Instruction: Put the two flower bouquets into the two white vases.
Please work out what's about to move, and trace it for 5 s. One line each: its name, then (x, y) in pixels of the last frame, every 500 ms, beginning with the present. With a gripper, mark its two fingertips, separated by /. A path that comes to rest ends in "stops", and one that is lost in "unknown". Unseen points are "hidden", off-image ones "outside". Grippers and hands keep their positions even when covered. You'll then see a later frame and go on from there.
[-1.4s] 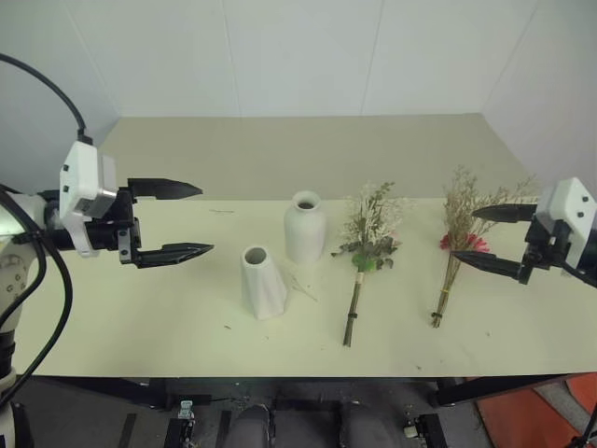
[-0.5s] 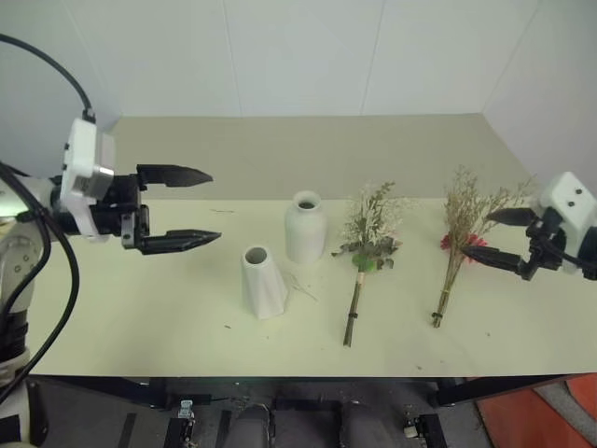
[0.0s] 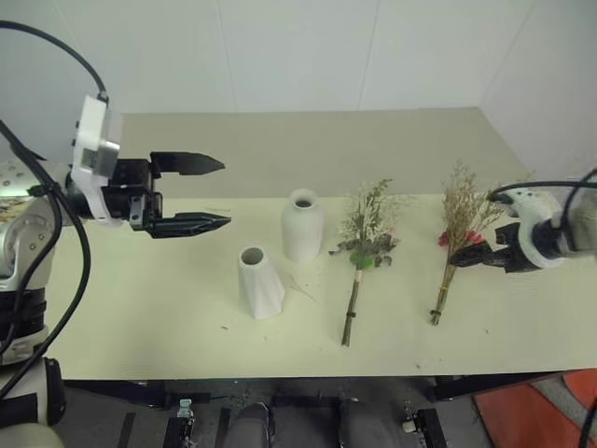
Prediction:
dried bouquet with red flowers: (462, 232) (475, 177) (489, 123) (475, 67) (413, 66) (350, 64) (314, 67) (308, 91) (285, 138) (277, 148) (270, 148)
left gripper: (225, 166)/(231, 219) (218, 166)/(228, 216) (212, 166)/(225, 213) (199, 169)/(217, 210) (193, 172)/(213, 213) (188, 175)/(209, 216) (185, 176)/(207, 218) (186, 176)/(207, 218) (187, 174)/(208, 218) (190, 179)/(211, 221) (194, 189)/(215, 230)
right gripper: (469, 245)/(449, 260) (469, 211)/(455, 223) (468, 177)/(461, 185) (438, 127)/(435, 131) (382, 125)/(379, 129) (326, 123)/(323, 127) (294, 125)/(290, 128) (291, 155)/(287, 159) (313, 167)/(290, 186) (365, 202)/(348, 217) (374, 249)/(365, 261)

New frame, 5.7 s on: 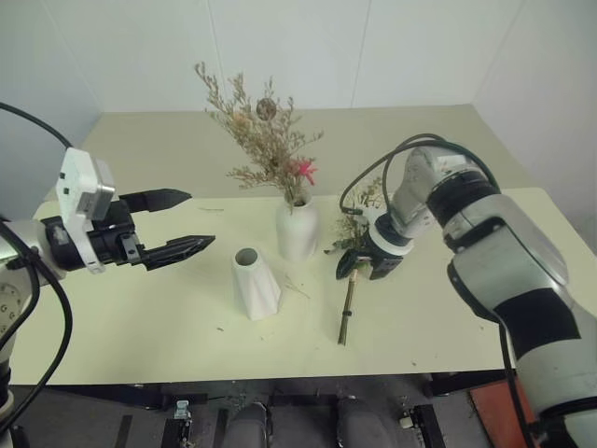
white bouquet with green leaves: (357, 244) (353, 237) (407, 201) (433, 133) (454, 69) (381, 76) (297, 85) (263, 85) (265, 73) (258, 94) (257, 101)
left gripper: (191, 195)/(215, 237) (192, 196)/(215, 238) (197, 189)/(219, 231) (199, 181)/(219, 224) (197, 177)/(215, 221) (194, 178)/(210, 223) (191, 183)/(205, 229) (189, 185)/(203, 232) (190, 186)/(204, 233) (192, 190)/(205, 237) (194, 194)/(207, 240)
right gripper: (365, 269)/(338, 277) (361, 265)/(352, 266) (399, 229)/(394, 231) (415, 163)/(410, 166) (426, 95)/(421, 99) (357, 115)/(352, 118) (281, 139)/(276, 142) (250, 144)/(245, 148) (250, 130)/(246, 135) (243, 155)/(238, 158) (241, 162)/(237, 166)

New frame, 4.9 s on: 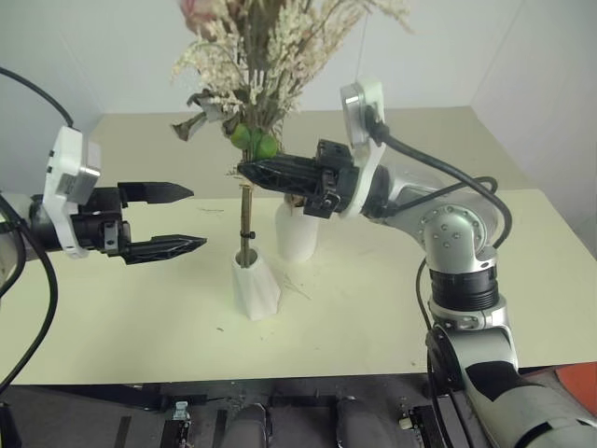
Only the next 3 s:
white bouquet with green leaves: (257, 103) (257, 92) (257, 103) (255, 116) (249, 120) (244, 138) (230, 186)
right gripper: (242, 164)/(237, 168) (241, 152)/(236, 156) (243, 167)/(238, 171) (243, 187)/(238, 191) (238, 192)/(233, 196) (237, 209)/(232, 213) (260, 205)/(249, 237)

